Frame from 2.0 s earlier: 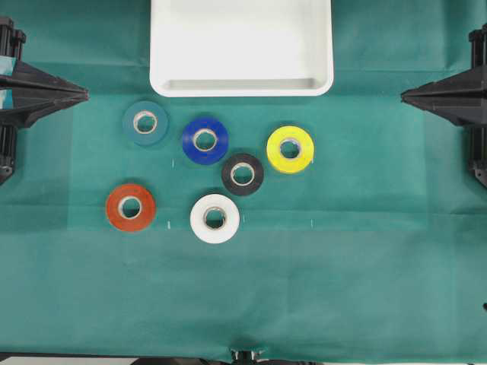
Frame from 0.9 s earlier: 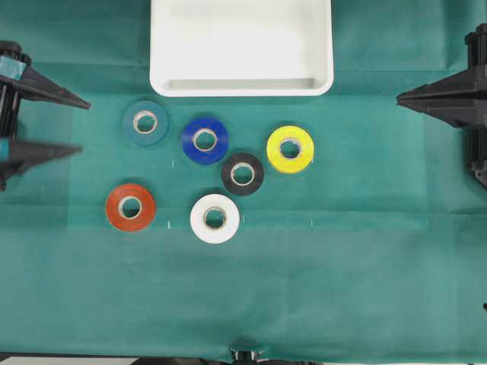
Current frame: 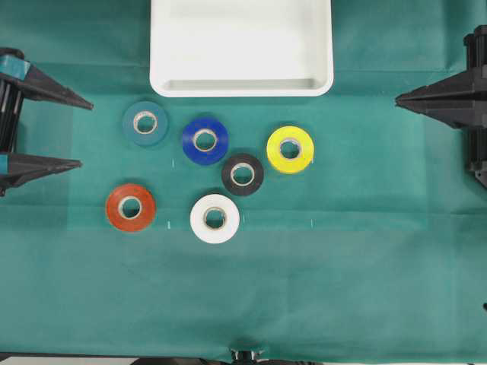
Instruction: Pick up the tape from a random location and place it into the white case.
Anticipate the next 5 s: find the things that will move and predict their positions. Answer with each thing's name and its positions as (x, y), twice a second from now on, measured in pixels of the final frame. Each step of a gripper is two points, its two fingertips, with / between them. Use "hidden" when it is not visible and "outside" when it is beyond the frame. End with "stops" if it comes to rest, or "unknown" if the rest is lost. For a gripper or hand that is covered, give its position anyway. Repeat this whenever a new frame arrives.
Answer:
robot's left gripper: (95, 101)/(79, 171) (94, 115)/(75, 184) (106, 116)/(87, 186) (173, 115)/(159, 186) (208, 117)/(196, 188) (207, 121)/(195, 189) (201, 125)/(197, 189) (185, 123)/(194, 183) (183, 121)/(194, 181) (185, 121)/(197, 181) (187, 128)/(197, 189)

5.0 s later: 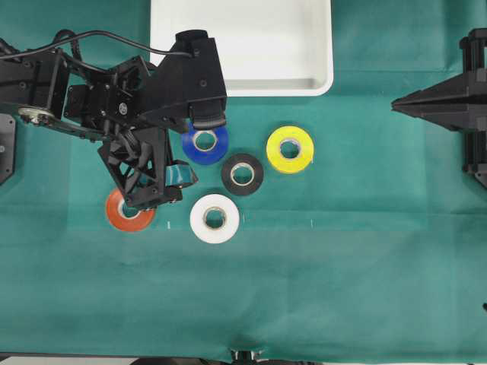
white tape roll: (215, 218) (215, 218) (215, 218) (215, 218) (215, 218) (215, 218) (215, 219) (213, 214) (212, 211) (205, 210) (197, 198)
robot's left gripper: (187, 128)/(197, 189) (190, 133)/(201, 192) (192, 153)/(205, 205) (202, 165)/(214, 214) (204, 169)/(215, 217) (203, 172)/(215, 218) (203, 172)/(215, 218) (208, 191)/(211, 203) (208, 191)/(211, 204) (204, 190)/(207, 203) (195, 177)/(198, 191)

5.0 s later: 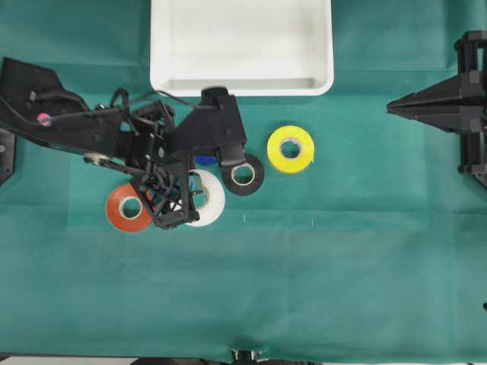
white tape roll: (196, 198) (193, 188) (186, 181) (186, 180) (188, 165) (188, 90) (182, 33) (184, 19) (228, 6) (242, 3) (240, 10)
robot's left gripper: (194, 176)/(198, 190) (192, 160)/(195, 177) (186, 150)/(189, 168) (186, 149)/(188, 168) (187, 143)/(189, 162) (187, 60)/(193, 77) outside/(181, 10) outside/(181, 4) outside outside outside

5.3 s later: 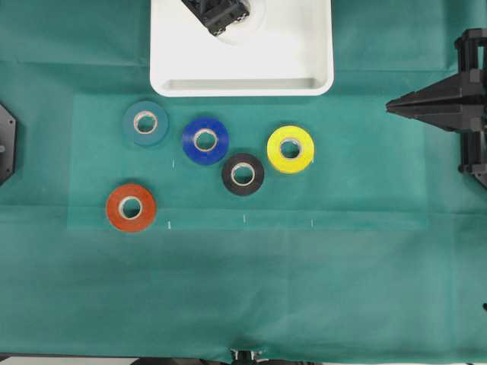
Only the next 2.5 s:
white tape roll: (237, 14) (234, 35) (231, 42) (232, 44) stops
robot's left gripper: outside/(237, 1) (229, 14)/(235, 26) (227, 23)/(233, 34) (229, 26)/(235, 36) (223, 16)/(242, 47) (222, 15)/(243, 51)

